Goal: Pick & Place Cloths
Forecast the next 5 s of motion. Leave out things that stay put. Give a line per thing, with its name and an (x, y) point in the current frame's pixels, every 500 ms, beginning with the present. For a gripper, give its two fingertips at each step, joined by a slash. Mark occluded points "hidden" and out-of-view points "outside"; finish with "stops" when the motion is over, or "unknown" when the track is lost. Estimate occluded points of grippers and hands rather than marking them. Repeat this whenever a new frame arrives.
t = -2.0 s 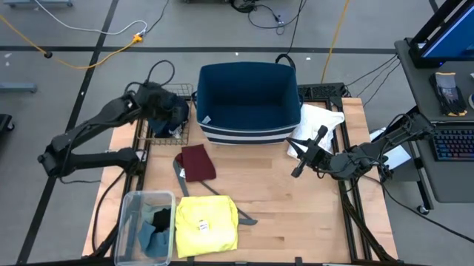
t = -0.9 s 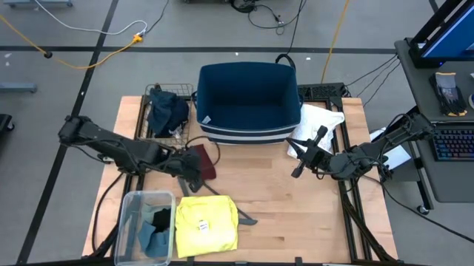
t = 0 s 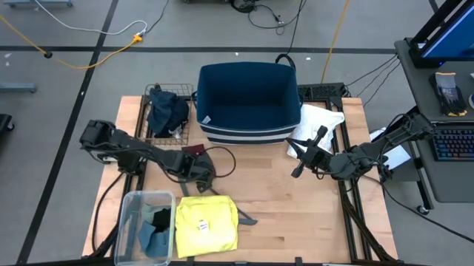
maroon cloth: (196, 163) (196, 163) (197, 163) (198, 164) (198, 162) (194, 143) (178, 108) (145, 85) (140, 84) (154, 88) (160, 98)
robot's left gripper: (200, 164)/(207, 177) (200, 161)/(208, 173) (205, 167)/(209, 174) (206, 167)/(206, 168) (201, 163)/(201, 163) (193, 146)/(193, 146) (173, 107)/(173, 107) (143, 87)/(143, 87) (138, 83)/(138, 83) (155, 88)/(155, 88) (159, 97)/(159, 97)

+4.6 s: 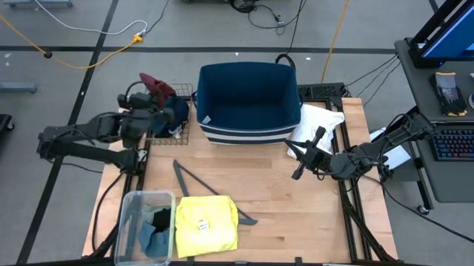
maroon cloth: (157, 89) (161, 100) (165, 112) stops
robot's left gripper: (158, 90)/(158, 90) (160, 98)/(160, 98) (170, 109)/(170, 109) (172, 113)/(173, 113) (171, 114)/(181, 114) (170, 112)/(177, 112) (171, 128)/(173, 129) (177, 128)/(177, 128) (177, 129)/(177, 129) (177, 130)/(177, 130) (177, 133)/(176, 133)
robot's right gripper: (285, 140)/(285, 140) (285, 140)/(285, 140) (285, 140)/(285, 140) (285, 140)/(285, 140) (285, 140)/(285, 140) (285, 140)/(285, 140) (286, 137)/(286, 137) (292, 136)/(292, 136) (296, 136)/(296, 136) (315, 113)/(315, 113) (323, 96)/(323, 96)

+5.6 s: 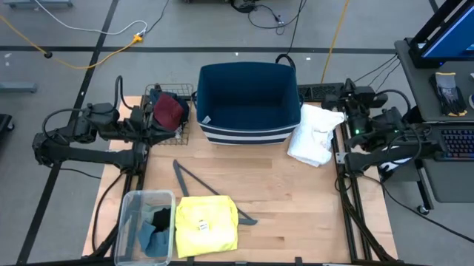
robot's left gripper: (177, 134)/(177, 134) (183, 139)/(183, 139) (175, 138)/(175, 138) (175, 138)/(175, 138) (175, 139)/(175, 139) (175, 139)/(175, 139) (175, 139)/(175, 139) (175, 143)/(175, 143) stops
robot's right gripper: (346, 79)/(346, 79) (342, 71)/(342, 71) (349, 68)/(349, 68) (341, 54)/(341, 54) (330, 54)/(330, 54) (327, 71)/(327, 71) (332, 95)/(335, 95) (329, 114)/(338, 117) (321, 123)/(332, 129) (321, 132)/(332, 138) (316, 138)/(326, 145)

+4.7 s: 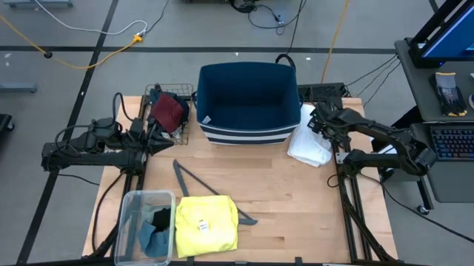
white towel: (314, 134) (314, 134) (313, 133) (312, 131) (319, 106) (329, 65) (296, 50) (263, 52) (252, 73) (252, 81) (254, 85)
robot's right gripper: (320, 133)/(330, 139) (315, 141)/(325, 148) (320, 147)/(321, 148) (316, 136)/(317, 136) (321, 107)/(321, 108) (340, 68)/(340, 69) (306, 54)/(307, 53) (280, 49)/(281, 48) (262, 59)/(263, 57) (256, 59)/(256, 57) (253, 74)/(254, 73)

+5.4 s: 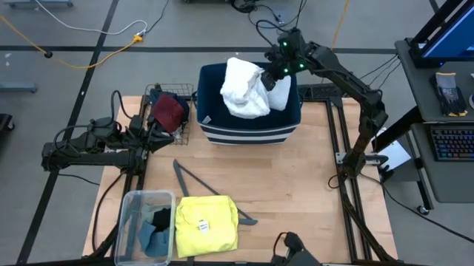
white towel: (255, 89) (250, 86) (254, 77) (257, 93) (254, 99) (245, 100) (242, 102) (241, 107) (243, 107) (246, 108) (249, 109)
robot's right gripper: (257, 77)/(258, 77) (251, 70)/(251, 69) (262, 60)/(262, 61) (265, 79)/(265, 79) (259, 90)/(259, 91) (248, 94)/(248, 94) (245, 95)/(246, 95) (245, 99)/(245, 99) (254, 104)/(254, 103) (257, 106)/(257, 106) (253, 98)/(254, 97)

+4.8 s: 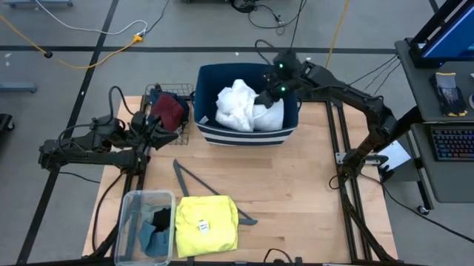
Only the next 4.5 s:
robot's left gripper: (179, 136)/(179, 136) (179, 137)/(179, 137) (179, 137)/(179, 137) (188, 148)/(188, 148) (197, 168)/(197, 168) (213, 175)/(213, 175) (227, 190)/(227, 190) (218, 206)/(218, 206) (213, 209)/(214, 211) (210, 202)/(216, 213)
robot's right gripper: (252, 103)/(252, 102) (252, 96)/(255, 92) (249, 94)/(252, 90) (248, 122)/(248, 118) (263, 139)/(263, 139) (284, 154)/(284, 154) (303, 161)/(303, 161) (310, 166)/(309, 166) (319, 168)/(319, 168) (319, 169)/(319, 169)

